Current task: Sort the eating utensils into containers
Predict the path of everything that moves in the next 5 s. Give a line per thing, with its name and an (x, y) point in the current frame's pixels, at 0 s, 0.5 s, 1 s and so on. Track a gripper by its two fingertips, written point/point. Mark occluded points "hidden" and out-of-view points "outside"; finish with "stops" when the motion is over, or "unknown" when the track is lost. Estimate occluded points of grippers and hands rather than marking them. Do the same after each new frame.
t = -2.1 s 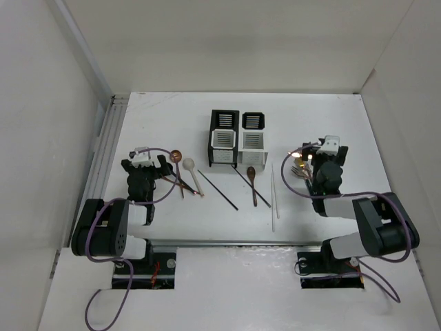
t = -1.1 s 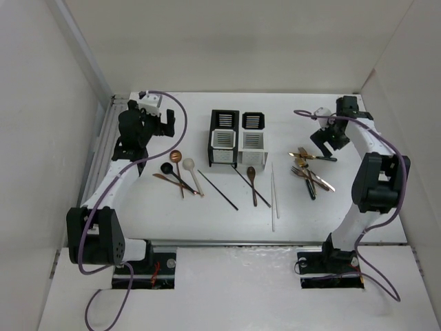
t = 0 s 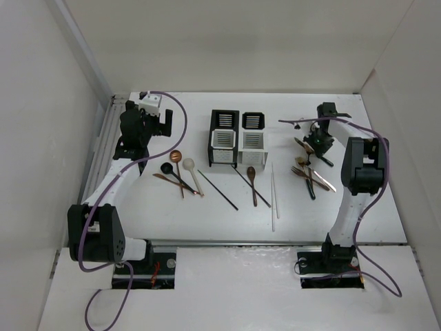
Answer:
gold knife with dark green handle: (314, 152) (323, 141) hidden hidden hidden (260, 81) (247, 104) (247, 109) (247, 113) stops
copper fork: (309, 165) (313, 159) (318, 150) (301, 148) (287, 148) (287, 148) (287, 148) (287, 148) (287, 148) (287, 149) (282, 143)
silver fork: (319, 176) (319, 176) (320, 176) (320, 176) (320, 176) (320, 176) (320, 176) (320, 176) (320, 176) (318, 177) (311, 181)
gold fork with dark green handle: (306, 179) (306, 179) (306, 179) (306, 179) (306, 179) (306, 179) (306, 179) (306, 179) (306, 179) (304, 180) (298, 185)
robot's left gripper: (144, 111)/(170, 118) (143, 109)/(169, 116) (143, 109)/(169, 115) (142, 108)/(169, 114) (142, 107)/(169, 114) (144, 116)/(170, 120) (153, 132)/(172, 131) (154, 137)/(174, 136) stops
robot's right gripper: (319, 156)/(319, 156) (325, 146)/(325, 146) (338, 127)/(338, 127) (317, 124)/(317, 124) (316, 114)/(316, 114) (246, 95)/(246, 95) (248, 114)/(248, 114) (244, 112)/(257, 106) (283, 123)/(296, 118) (282, 147)/(287, 144) (285, 144)/(285, 144)

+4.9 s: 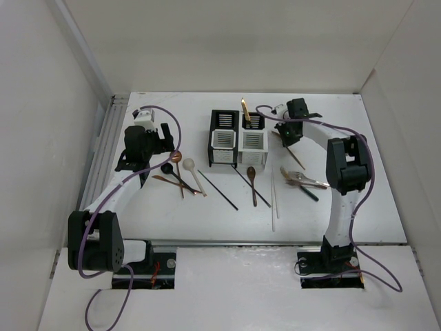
copper fork: (289, 150) (259, 121) (229, 92) (221, 105) (216, 112) stops
brown wooden fork: (306, 184) (299, 188) (293, 191) stops
black spoon: (178, 179) (178, 179) (178, 179) (178, 179) (178, 179) (178, 179) (178, 179) (178, 178) (179, 174) (182, 152) (185, 130)
robot's left gripper: (151, 138)/(172, 137) (150, 138)/(172, 136) (151, 142)/(172, 139) (152, 148)/(172, 145) (159, 153)/(165, 152) (173, 168)/(190, 167) (171, 173)/(181, 170) (169, 178)/(180, 174) (172, 175)/(179, 173) (173, 173)/(175, 173) (171, 157)/(173, 157)
robot's right gripper: (284, 145)/(284, 145) (299, 107)/(299, 107) (228, 89)/(228, 89) (217, 104)/(218, 104) (216, 107)/(224, 101) (235, 99)/(247, 93) (246, 109)/(258, 104) (244, 113)/(257, 105) (245, 113)/(258, 105) (247, 111)/(261, 103) (246, 108)/(259, 99)

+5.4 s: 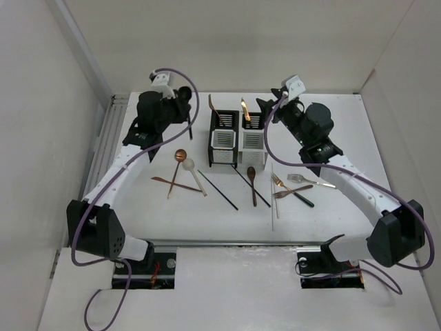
black spoon: (187, 112) (224, 119) (230, 131) (233, 137) stops
copper spoon: (176, 172) (176, 172) (176, 172) (176, 172) (176, 172) (175, 168) (177, 144) (212, 114) (225, 119) (231, 129) (233, 131)
robot's left gripper: (188, 106)/(190, 106) (227, 113)/(228, 113) (218, 125)/(229, 129) (171, 139)/(179, 139) (173, 168)/(181, 169) (179, 168)/(180, 168) (171, 127)/(173, 127) (220, 101)/(222, 101) (228, 121)/(230, 121) (223, 128)/(230, 132) (198, 121)/(211, 123)
robot's right gripper: (256, 98)/(270, 89) (262, 108)/(276, 99) (270, 106)/(286, 98) (265, 110)/(280, 101) (264, 111)/(279, 101) (268, 109)/(283, 100) (269, 108)/(286, 99) (277, 111)/(295, 101) (288, 117)/(308, 109) (282, 144)/(299, 137) (277, 166)/(290, 163)

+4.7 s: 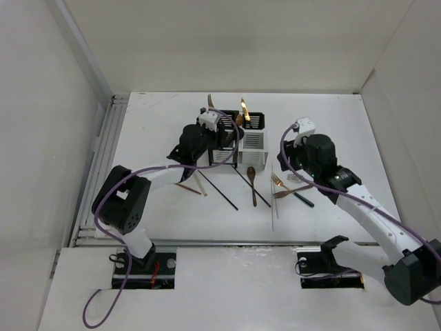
silver fork: (311, 181) (311, 181) (311, 181) (311, 179) (310, 171) (309, 168) (309, 169) (309, 138) (280, 94) (219, 90) (220, 105)
robot's left gripper: (217, 127)/(227, 131) (178, 124)/(190, 123) (163, 135)/(177, 134) (163, 135)/(176, 134) (161, 135)/(175, 133) (162, 135)/(175, 134) (163, 135)/(176, 134) (163, 137)/(176, 135) (162, 139)/(176, 138) (159, 143)/(173, 141) (157, 143)/(171, 141)
robot's right gripper: (277, 155)/(291, 151) (291, 165)/(306, 160) (298, 180)/(305, 168) (300, 184)/(305, 175) (296, 168)/(299, 165) (299, 165)/(304, 161) (301, 164)/(301, 164) (310, 144)/(310, 144) (273, 86)/(273, 86) (215, 85)/(215, 85) (216, 102)/(216, 102)

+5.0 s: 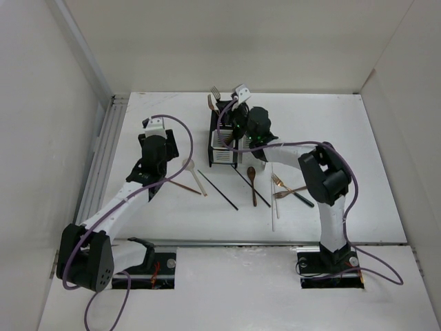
copper knife: (178, 184) (178, 184) (178, 184) (178, 183) (178, 174) (176, 143) (184, 116) (219, 98) (249, 86) (252, 99) (249, 112)
robot's left gripper: (157, 143)/(171, 141) (157, 146)/(171, 143) (167, 169)/(178, 165) (174, 184)/(184, 179) (180, 181)/(181, 180) (169, 155)/(171, 155) (180, 113)/(182, 113) (216, 90)/(217, 91) (251, 88)/(252, 89) (254, 100)/(255, 101) (250, 102)/(259, 107)
robot's right gripper: (216, 103)/(217, 102) (212, 105)/(223, 99) (234, 77)/(251, 73) (233, 95)/(250, 90) (247, 85)/(265, 80) (252, 75)/(270, 70) (271, 64)/(293, 60) (286, 76)/(309, 73) (304, 87)/(329, 85) (300, 103)/(326, 98) (292, 139)/(313, 125)

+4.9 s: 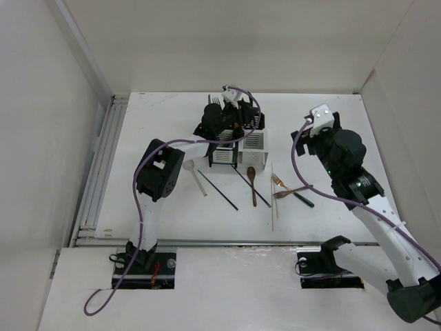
gold fork with dark green handle: (293, 190) (293, 191) (292, 191) (292, 192) (291, 192) (289, 191) (285, 183) stops
brown wooden fork: (293, 191) (293, 191) (293, 191) (292, 190) (290, 188) (289, 186) (287, 182) (281, 140) (248, 117) (221, 100) (223, 108)
robot's left gripper: (252, 104)/(258, 108) (243, 97)/(254, 104) (197, 79)/(212, 85) (175, 95)/(190, 98) (171, 96)/(187, 98) (168, 97)/(184, 98) (166, 99)/(182, 99) (164, 100)/(180, 100) (160, 108)/(176, 107) (155, 115)/(172, 114) (156, 116)/(173, 115)
robot's right gripper: (295, 132)/(318, 120) (291, 184)/(295, 167) (301, 196)/(302, 185) (300, 187)/(300, 177) (299, 196)/(298, 185) (291, 187)/(291, 180) (290, 184)/(290, 184) (279, 141)/(279, 141) (225, 85)/(225, 85) (219, 100)/(219, 100) (220, 111)/(225, 107)

